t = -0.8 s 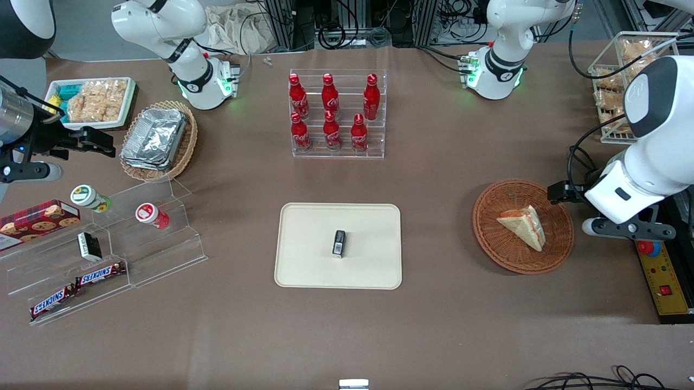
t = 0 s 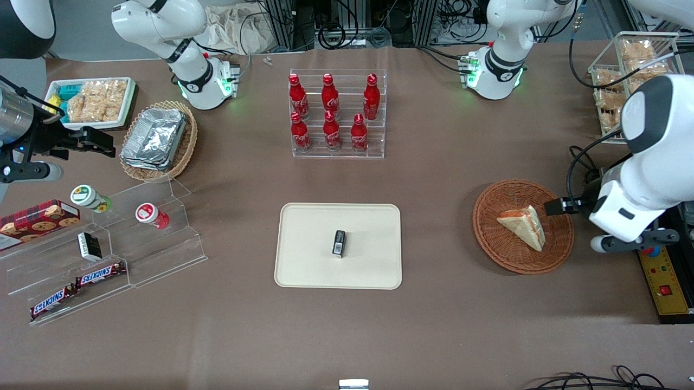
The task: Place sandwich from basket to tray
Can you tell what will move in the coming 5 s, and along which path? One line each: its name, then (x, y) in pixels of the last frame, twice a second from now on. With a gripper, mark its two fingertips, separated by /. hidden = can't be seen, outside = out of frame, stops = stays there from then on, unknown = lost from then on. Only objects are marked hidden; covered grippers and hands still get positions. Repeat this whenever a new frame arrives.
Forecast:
wrapped triangular sandwich: (524, 226) (524, 226) (524, 226) (524, 226) (524, 226) (524, 226) (523, 228) (531, 230) (540, 228) (508, 232) (446, 243)
gripper: (551, 218)/(590, 213) (528, 229)/(562, 222) (524, 231)/(553, 218) (519, 232)/(544, 216) (520, 234)/(544, 217) (514, 238)/(536, 220) (513, 239)/(529, 225) (523, 236)/(531, 228) (544, 235)/(549, 231) (524, 221)/(531, 218) (440, 226)/(448, 225)

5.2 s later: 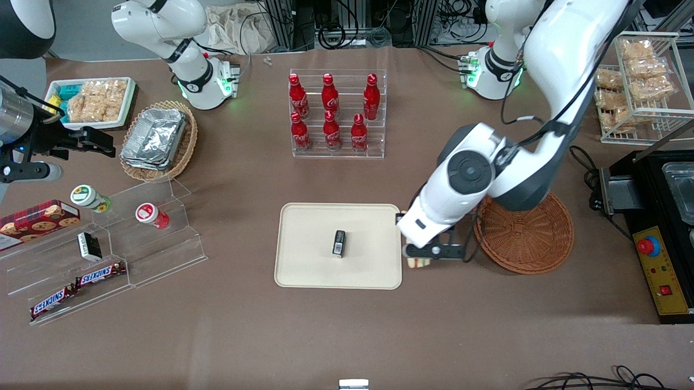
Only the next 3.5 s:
wrapped triangular sandwich: (420, 248) (407, 250) (395, 252) (388, 253) stops
gripper: (410, 235)/(417, 235) (386, 240)/(392, 241) (383, 247)/(392, 249) (378, 258)/(409, 260) (446, 248)/(484, 247) (506, 202)/(546, 206) (539, 195)/(580, 198) (545, 197)/(586, 199)

